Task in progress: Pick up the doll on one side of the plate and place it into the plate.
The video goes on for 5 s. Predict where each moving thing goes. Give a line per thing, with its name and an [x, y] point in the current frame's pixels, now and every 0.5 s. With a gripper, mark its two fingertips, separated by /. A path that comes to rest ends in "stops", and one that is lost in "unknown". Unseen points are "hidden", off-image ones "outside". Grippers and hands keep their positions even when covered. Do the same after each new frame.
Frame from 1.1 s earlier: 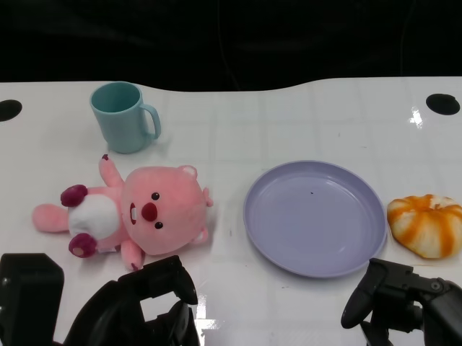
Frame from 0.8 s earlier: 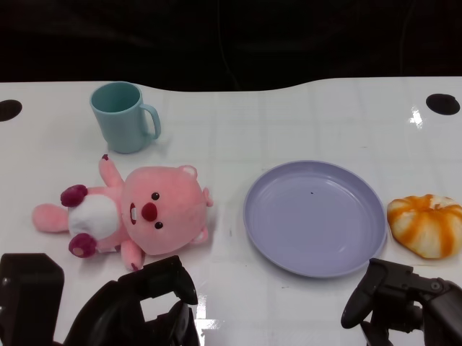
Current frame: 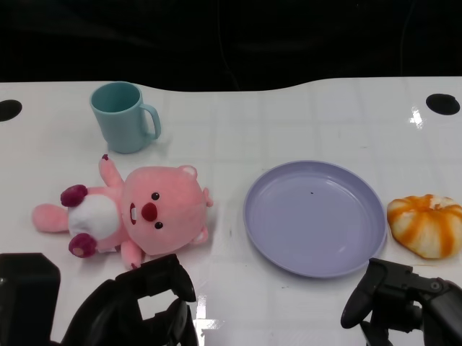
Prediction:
pink plush doll: [131, 212] [131, 212] [131, 212] [131, 212] [131, 212] [132, 211] [133, 208] [134, 205] [138, 206] [144, 209] [204, 191]
left gripper: [188, 306]/[193, 301] [202, 318]/[201, 257] [178, 278]/[180, 205] [153, 265]/[158, 185] [128, 252]/[135, 165] [108, 241]/[116, 151] [109, 237]/[117, 165] [110, 234]/[118, 179] [115, 233]/[123, 185] [124, 234]/[131, 185] [181, 215]/[190, 163]

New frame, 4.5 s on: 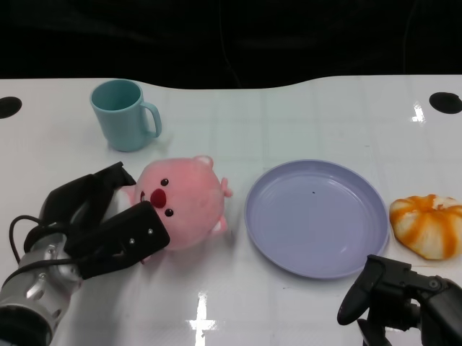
pink plush doll: [144, 209] [204, 191] [264, 172] [302, 181] [315, 191] stops
left gripper: [124, 234]/[131, 185] [181, 215]/[190, 163] [238, 195]/[249, 141] [275, 198]/[287, 146] [290, 206]/[305, 140] [292, 212]/[311, 126] [276, 221]/[294, 128] [249, 231]/[261, 149] [221, 247]/[229, 206] [208, 318]/[202, 268] [196, 316]/[199, 301]

